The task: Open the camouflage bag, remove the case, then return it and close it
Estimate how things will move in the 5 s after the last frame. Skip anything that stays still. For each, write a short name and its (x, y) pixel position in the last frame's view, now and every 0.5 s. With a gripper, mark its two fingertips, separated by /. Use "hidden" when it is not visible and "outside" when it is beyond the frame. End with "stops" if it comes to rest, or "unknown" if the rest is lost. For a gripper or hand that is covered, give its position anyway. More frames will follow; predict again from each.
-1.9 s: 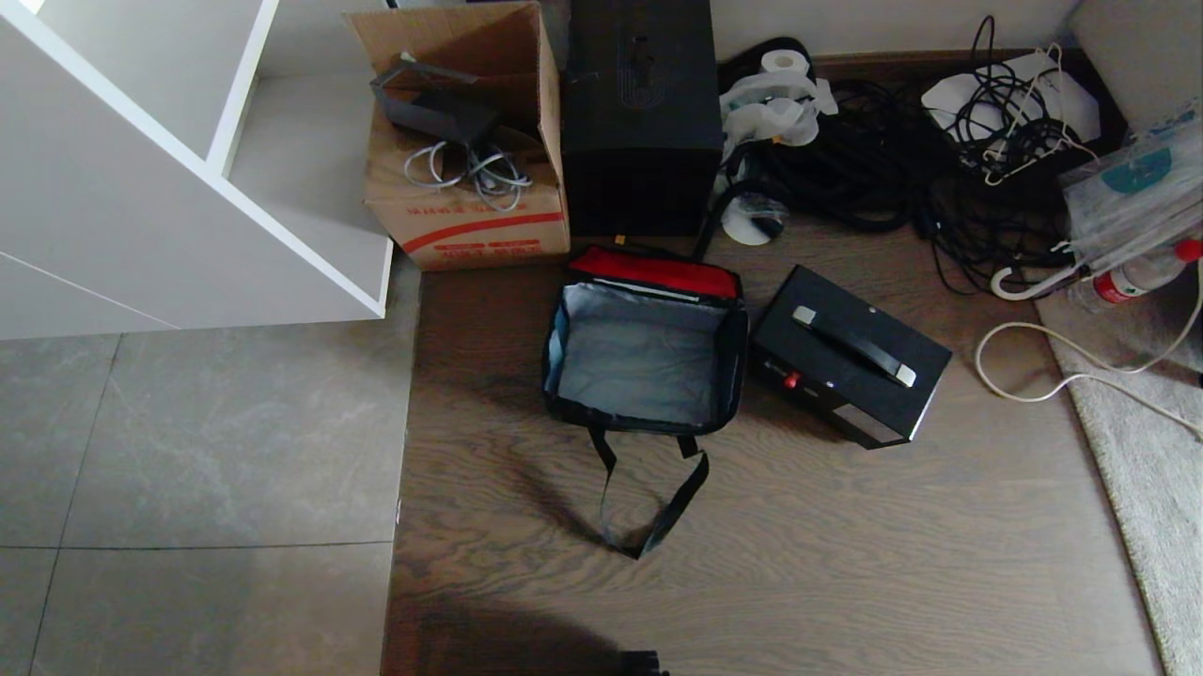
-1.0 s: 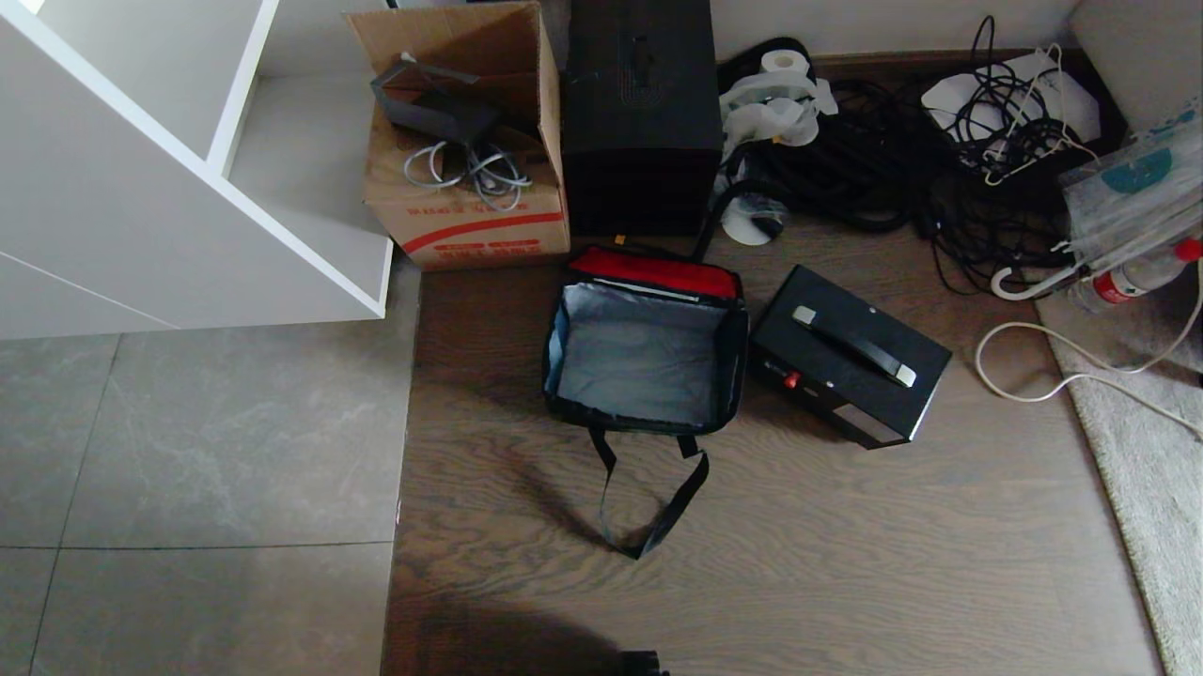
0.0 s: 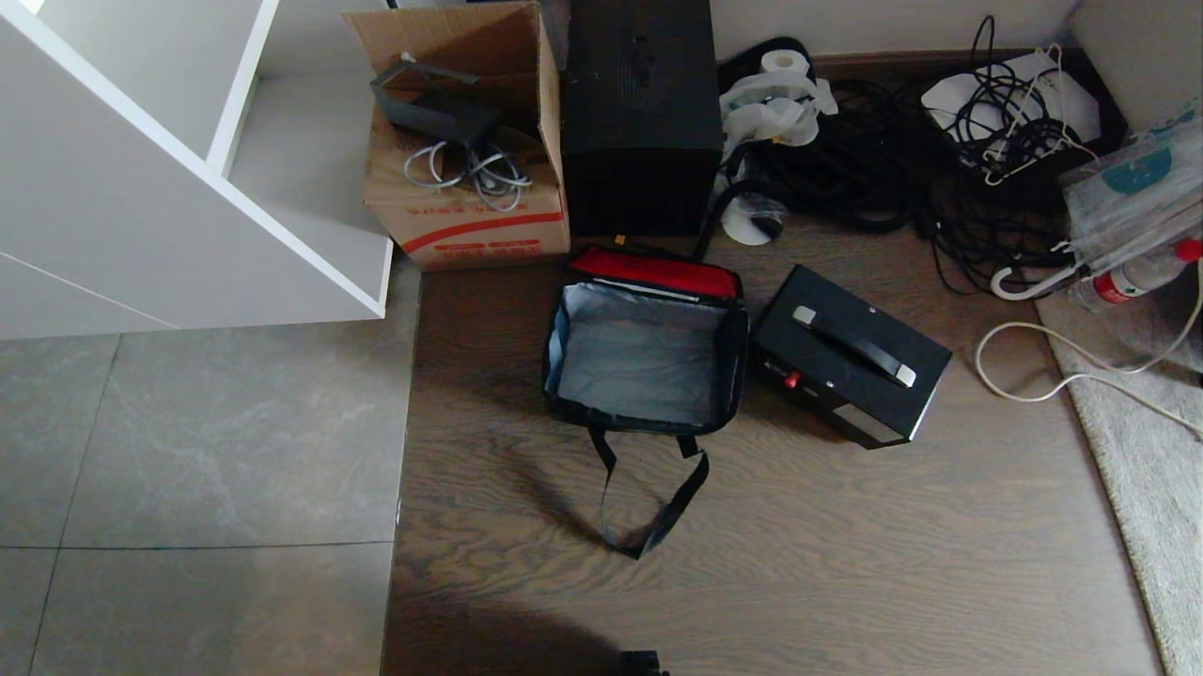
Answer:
robot's right gripper: outside outside outside outside outside outside outside outside outside (1061, 531)/(1063, 531) (848, 423)/(849, 422)

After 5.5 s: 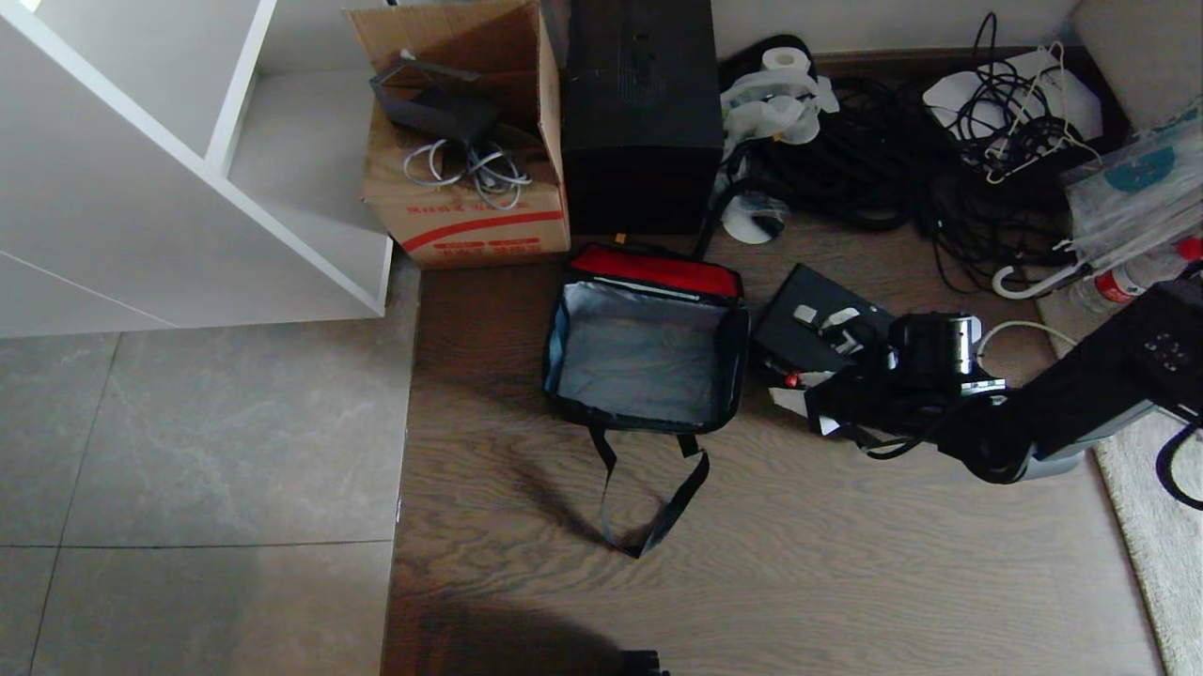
robot's right gripper: (771, 380)/(799, 363) (792, 354)/(845, 323) (829, 347)/(895, 308) (837, 346)/(904, 307) (852, 356)/(919, 322) (847, 343)/(914, 313) (855, 329)/(921, 302) (869, 322)/(935, 296) (874, 323)/(939, 297) (882, 324)/(945, 297) (894, 324)/(938, 305)

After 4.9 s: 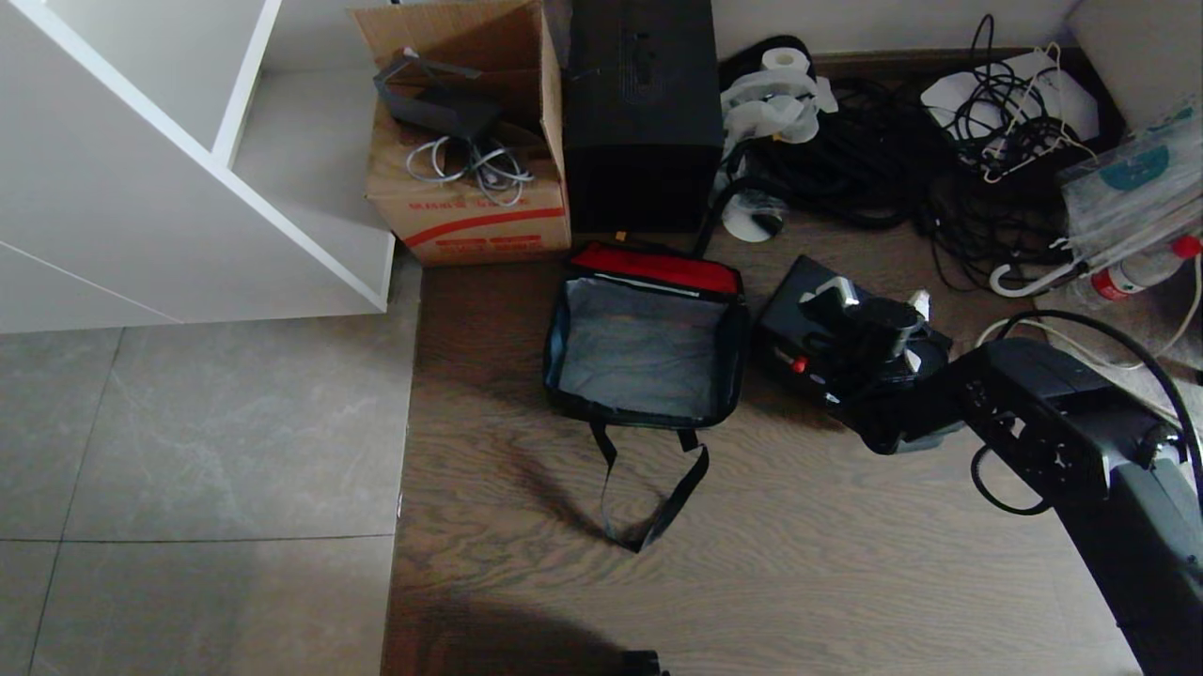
black case with handle: (853, 347) (853, 351) (852, 359) (864, 342) (902, 312) (899, 282) (853, 261) (790, 279) (741, 292) (693, 306) (659, 318)
robot's right gripper: (892, 325)/(941, 303) (904, 327)/(912, 324) (899, 324)/(906, 321) (919, 288)/(927, 285) (967, 245)/(976, 241) (973, 200)/(984, 195) (922, 168)/(934, 163) (843, 175)/(855, 168) (767, 189)/(777, 183) (699, 210)/(710, 202) (667, 224)/(677, 215)

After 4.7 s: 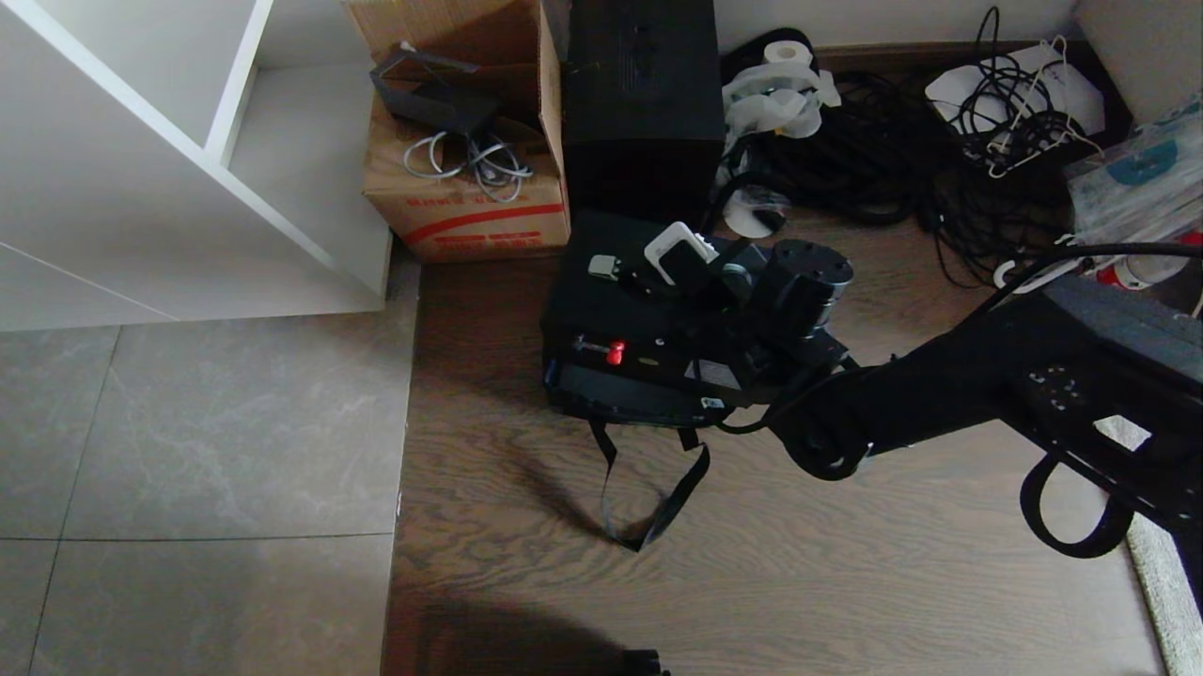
black case with handle: (671, 312) (648, 323) (643, 322) (657, 315) (675, 308) (678, 295) (683, 297) (676, 303) (669, 309) (662, 316) (656, 326)
robot's right gripper: (684, 214)/(695, 206) (649, 236)/(658, 228) (636, 238)/(645, 229) (654, 236)/(663, 227) (670, 228)/(679, 219) (676, 206)/(685, 196) (681, 213)/(690, 203) (676, 229)/(685, 219) (669, 235)/(677, 226) (648, 241)/(656, 231) (644, 257)/(652, 247)

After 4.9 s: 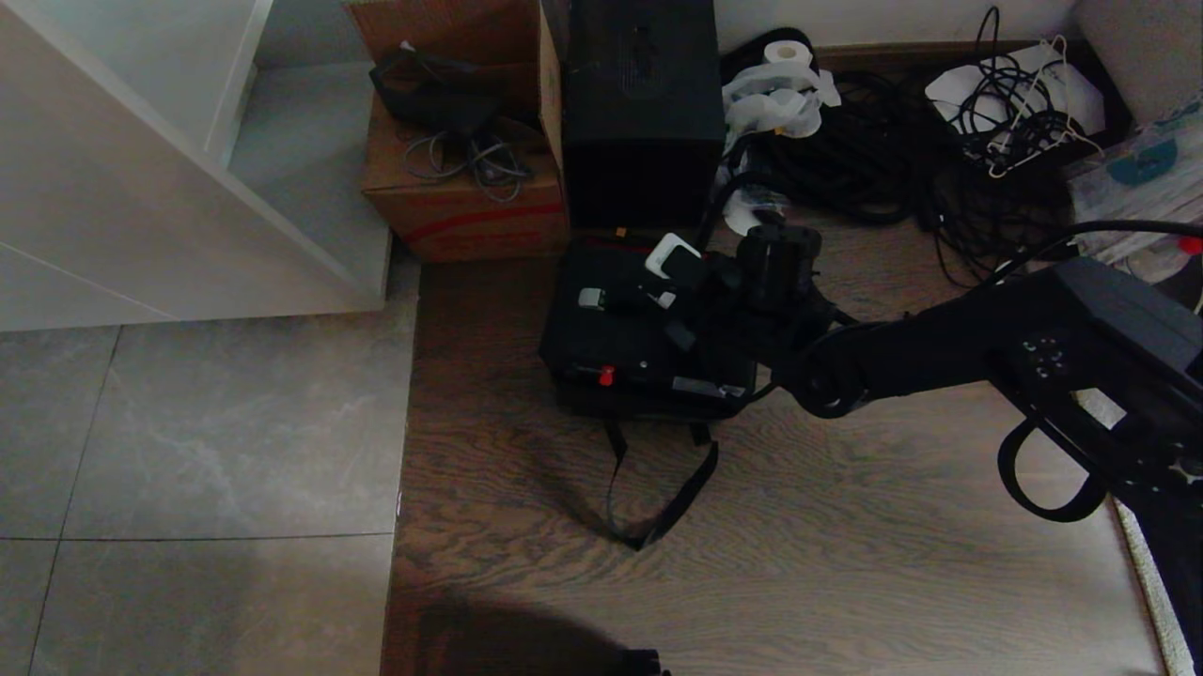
black case with handle: (656, 325) (657, 333) (655, 340) (654, 348) (650, 356) (643, 359) (643, 368) stops
robot's right gripper: (644, 255)/(652, 245) (643, 269)/(651, 260) (645, 273)/(653, 264) (642, 284)/(649, 275) (638, 295)/(645, 286) (632, 302)/(639, 293) (635, 317)/(642, 308) (630, 341)/(651, 313) (639, 379)/(670, 332) (688, 399)/(708, 366) (810, 410)/(812, 408)

